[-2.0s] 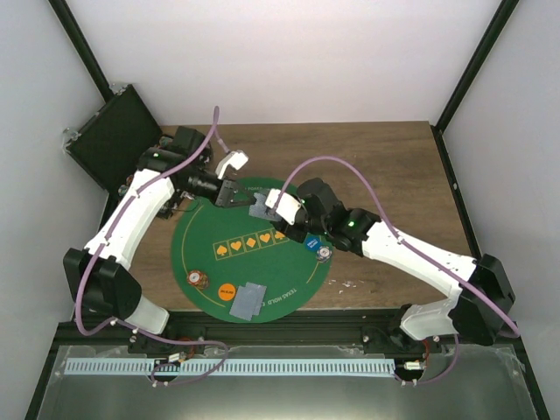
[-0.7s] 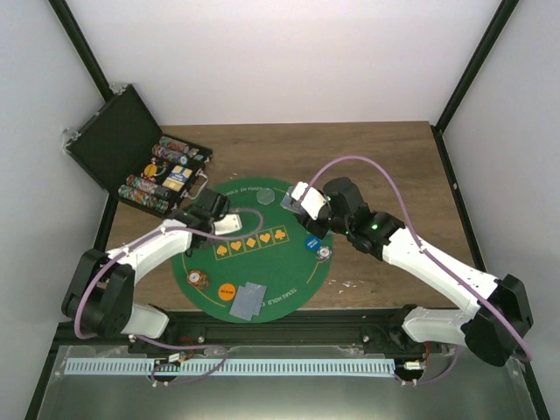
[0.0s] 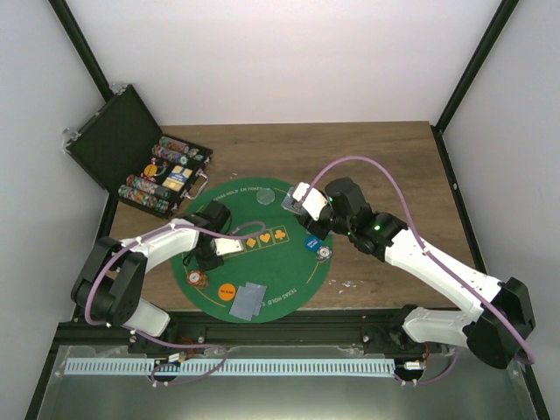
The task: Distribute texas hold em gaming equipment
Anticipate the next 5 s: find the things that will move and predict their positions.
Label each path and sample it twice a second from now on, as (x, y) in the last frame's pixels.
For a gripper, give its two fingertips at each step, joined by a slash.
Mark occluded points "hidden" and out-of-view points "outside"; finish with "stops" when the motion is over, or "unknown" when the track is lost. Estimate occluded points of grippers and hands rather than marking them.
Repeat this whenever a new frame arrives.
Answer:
three of diamonds card: hidden hidden hidden hidden (280, 212) (273, 214) (265, 216) (262, 213) (261, 213) (253, 208) (231, 197)
deck of blue-backed cards: (296, 202) (296, 202) (296, 203) (297, 204) (287, 209) (274, 215) (267, 218) (268, 217) (268, 217) (273, 214) (287, 205)
left gripper: (207, 262)/(209, 263) (204, 265)/(207, 267) (206, 259)/(210, 262) (208, 253)/(212, 256) (238, 224)/(240, 228) (260, 204)/(260, 212) (261, 204)/(260, 212) (260, 205)/(259, 208) (256, 203)/(255, 205) (247, 198)/(246, 201) (224, 189)/(223, 191)
right gripper: (294, 200)/(294, 207) (294, 200)/(294, 207) (294, 201)/(294, 208) (295, 202)/(295, 209) (286, 207)/(286, 214) (273, 213)/(273, 220) (266, 215)/(267, 222) (267, 214)/(268, 221) (267, 214)/(268, 221) (272, 211)/(272, 218) (285, 203)/(285, 210)

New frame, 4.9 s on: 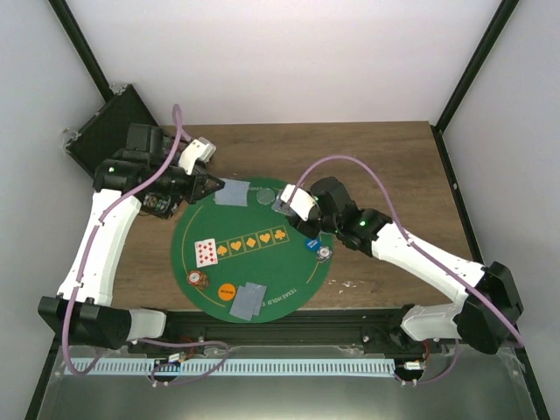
three of diamonds card: (232, 192) (224, 224) hidden hidden hidden (227, 248) stops
seven of hearts card: hidden hidden hidden hidden hidden hidden (284, 214) (272, 217) (265, 218) stops
deck of blue-backed cards: (286, 206) (293, 202) (297, 204) (297, 205) (297, 206) (297, 206) (288, 212) (272, 218) stops
left gripper: (225, 183)/(224, 186) (217, 225)/(220, 227) (228, 255)/(231, 257) (231, 258)/(233, 260) (231, 258)/(234, 261) (227, 256)/(231, 260) (246, 214)/(248, 220) (259, 203)/(259, 211) (261, 207)/(260, 212) (260, 208)/(259, 211) (257, 207)/(256, 209)
right gripper: (284, 204)/(284, 211) (291, 200)/(291, 207) (295, 202)/(295, 209) (295, 203)/(295, 210) (295, 204)/(295, 211) (295, 204)/(295, 211) (286, 210)/(286, 217) (271, 216)/(272, 223) stops

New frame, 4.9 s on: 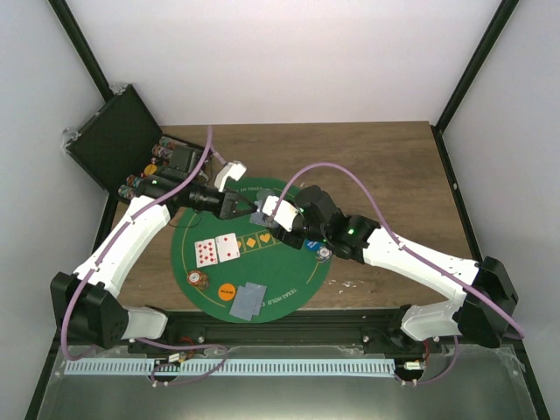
seven of hearts card: (265, 215) (260, 210) (236, 202) hidden hidden hidden hidden hidden (248, 244) stops
deck of blue-backed cards: (269, 219) (281, 212) (297, 202) (304, 199) (306, 199) (307, 200) (307, 200) (306, 201) (304, 201) (285, 213) (274, 219)
left gripper: (258, 207)/(257, 210) (249, 202)/(248, 204) (232, 198)/(231, 200) (239, 230)/(241, 232) (247, 252)/(249, 253) (252, 255)/(254, 257) (252, 257)/(255, 261) (249, 235)/(252, 239) (247, 211)/(249, 217) (261, 206)/(260, 214) (271, 207)/(269, 215)
right gripper: (268, 216)/(269, 223) (279, 210)/(279, 217) (296, 201)/(296, 208) (303, 197)/(303, 204) (305, 198)/(304, 205) (306, 199)/(305, 206) (306, 199)/(305, 206) (305, 199)/(304, 206) (303, 199)/(302, 206) (283, 211)/(284, 218) (272, 217)/(273, 224)

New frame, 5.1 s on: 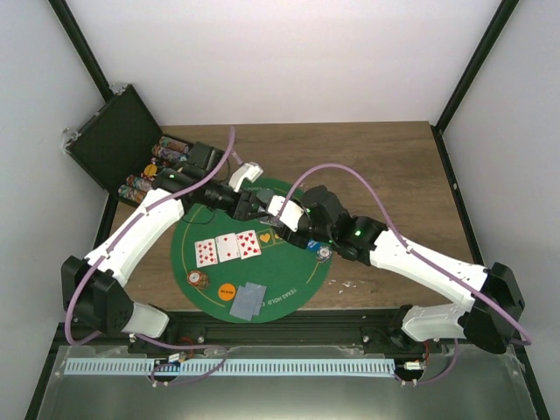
blue-backed playing card: (273, 218) (269, 214) (267, 212) (258, 207) (259, 220) (262, 238) (266, 241) stops
deck of blue-backed cards: (274, 219) (275, 217) (275, 216) (288, 207) (297, 202) (306, 199) (309, 199) stops
left gripper: (271, 207)/(270, 214) (267, 207)/(266, 209) (263, 206)/(262, 208) (251, 199)/(250, 202) (253, 212)/(253, 214) (259, 229)/(260, 231) (263, 230)/(264, 232) (265, 228)/(265, 229) (265, 228)/(265, 230) (265, 227)/(267, 232) (266, 222)/(268, 227)
right gripper: (272, 216)/(273, 223) (273, 214)/(274, 221) (273, 213)/(274, 221) (286, 205)/(286, 212) (296, 201)/(296, 208) (305, 198)/(304, 205) (309, 198)/(308, 205) stops

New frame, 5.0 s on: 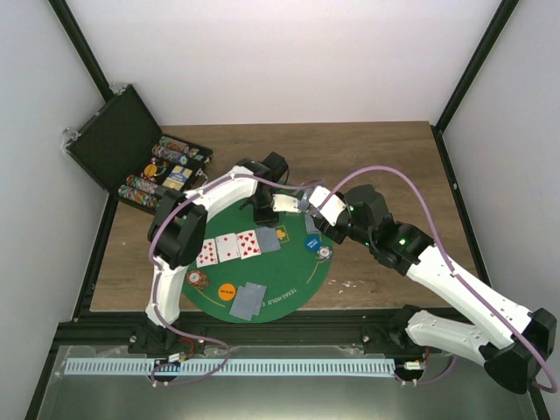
blue-backed playing card: hidden hidden (303, 206) (301, 207) (299, 206) (297, 204) (283, 199) (260, 187) (277, 218) (288, 230) (288, 230)
left gripper: (266, 221)/(268, 227) (255, 192)/(258, 197) (287, 192)/(285, 198) (298, 194)/(295, 201) (296, 197)/(294, 200) (292, 196)/(291, 199) (277, 188)/(276, 191) (250, 175)/(249, 178) (272, 204)/(272, 207) (286, 217)/(286, 220) (287, 216)/(287, 219)

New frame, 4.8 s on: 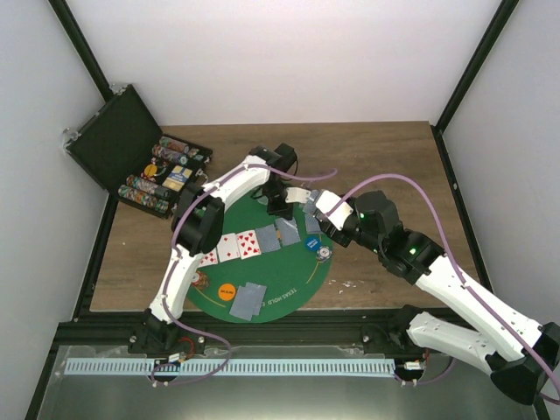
deck of blue-backed cards: (316, 206) (316, 207) (315, 208) (299, 222) (284, 254) (284, 270) (288, 272) (284, 261) (335, 182) (362, 178) (374, 180)
left gripper: (287, 217)/(287, 220) (286, 214)/(287, 217) (285, 202)/(287, 206) (249, 180)/(250, 185) (199, 185)/(202, 185) (181, 197)/(185, 194) (179, 196)/(184, 193) (178, 196)/(183, 192) (178, 198)/(183, 195) stops
right gripper: (315, 205)/(314, 212) (315, 206)/(314, 213) (314, 208)/(313, 215) (298, 221)/(298, 228) (282, 251)/(284, 259) (282, 268)/(284, 275) (286, 270)/(289, 277) (282, 259)/(285, 266) (334, 180)/(332, 188) (362, 176)/(360, 184) (373, 179)/(371, 186)

